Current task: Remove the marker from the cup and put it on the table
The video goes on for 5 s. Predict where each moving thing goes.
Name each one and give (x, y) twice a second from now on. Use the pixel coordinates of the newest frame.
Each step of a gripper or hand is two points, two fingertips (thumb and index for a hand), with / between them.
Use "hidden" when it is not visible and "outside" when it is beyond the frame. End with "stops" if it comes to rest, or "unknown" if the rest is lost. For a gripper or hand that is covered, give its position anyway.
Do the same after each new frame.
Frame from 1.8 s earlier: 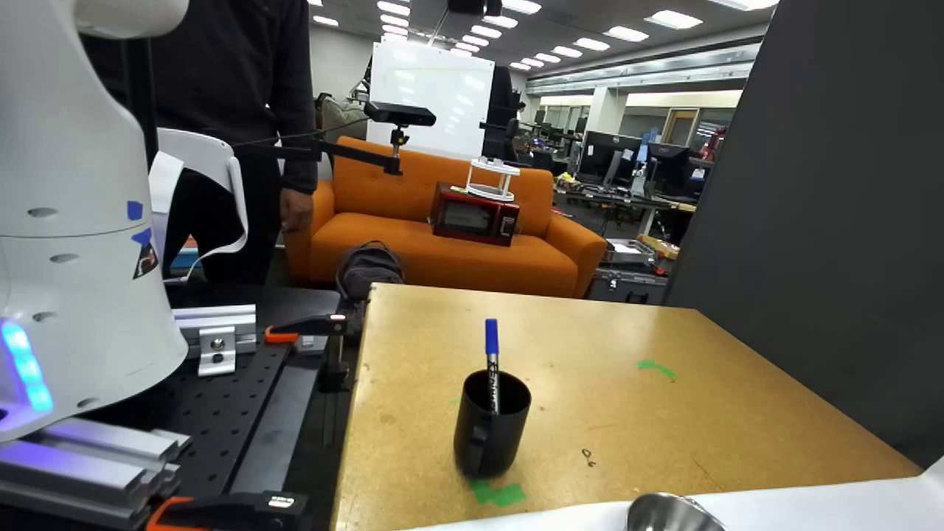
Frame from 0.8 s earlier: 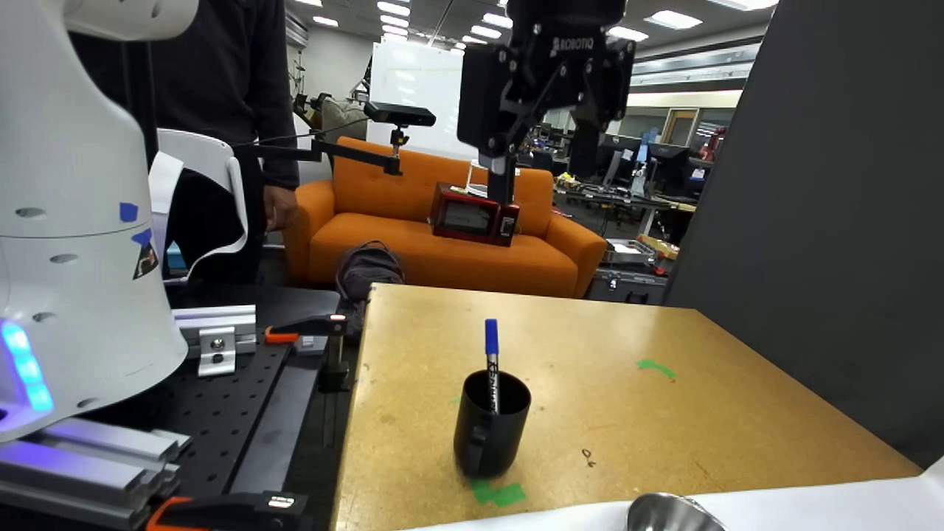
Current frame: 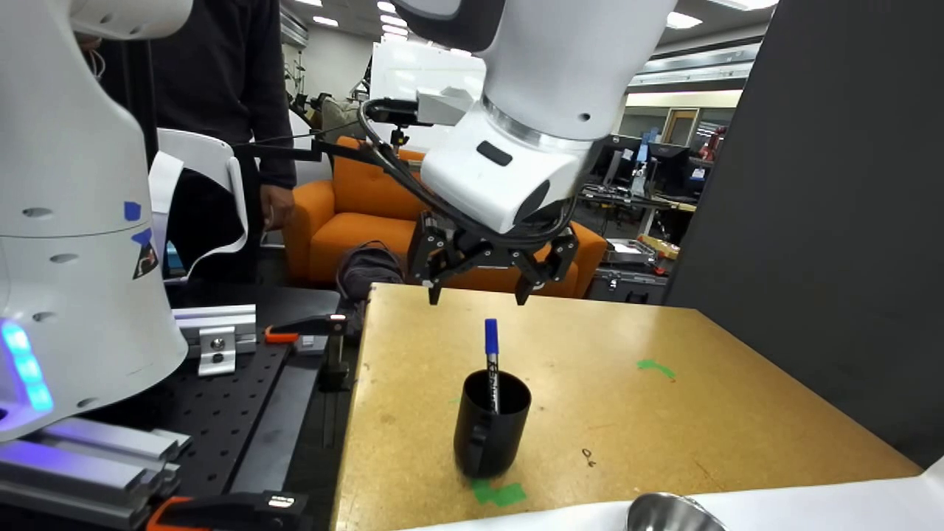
gripper: (435, 302)/(514, 301) (457, 300)/(536, 295) (454, 304)/(532, 300) (463, 327)/(517, 327) (478, 361)/(526, 364) (494, 394)/(535, 398) (498, 398)/(539, 403) (499, 412)/(536, 416) (479, 396)/(514, 399) (450, 379)/(482, 381) (466, 377)/(500, 379)

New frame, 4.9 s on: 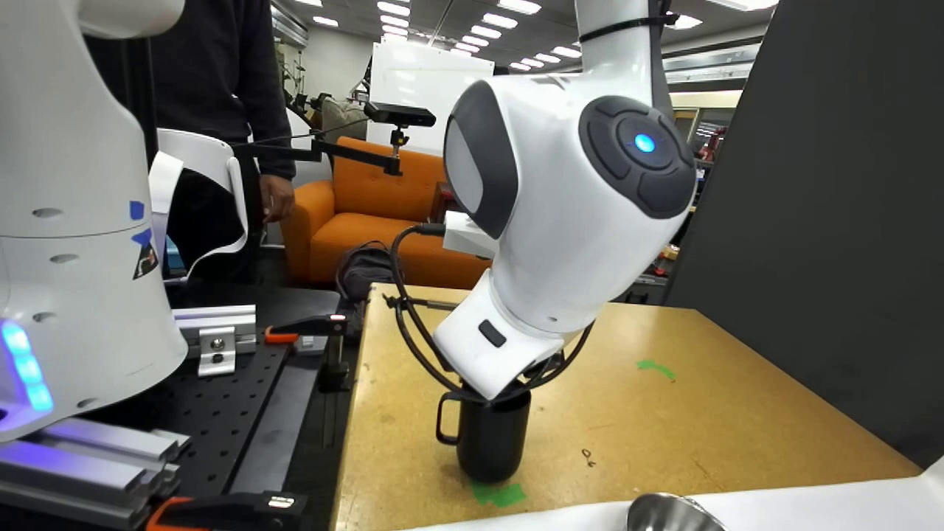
blue-capped marker: hidden (537, 404) (536, 408) (535, 408) (535, 405) (535, 403) (533, 403) (546, 438) (544, 434) (528, 452) (509, 472)
black mug: (490, 429) (492, 432) (493, 432) (493, 432) (493, 432) (493, 432) (493, 432) (508, 470) (510, 482) (493, 495) (473, 508)
human hand: (264, 217)/(273, 223) (265, 218)/(274, 223) (265, 218)/(274, 223) (273, 220)/(282, 224) (289, 220)/(300, 224) (301, 221)/(311, 226) (305, 220)/(314, 224) (304, 221)/(312, 226) (301, 221)/(310, 226) outside outside
gripper: (461, 378)/(494, 380) (493, 368)/(528, 368) (504, 382)/(542, 383) (502, 383)/(549, 394) (523, 375)/(564, 390) (530, 364)/(568, 381) (543, 376)/(581, 396) (565, 398)/(579, 406) (565, 398)/(578, 405) (572, 415)/(586, 422) (540, 458)/(555, 469)

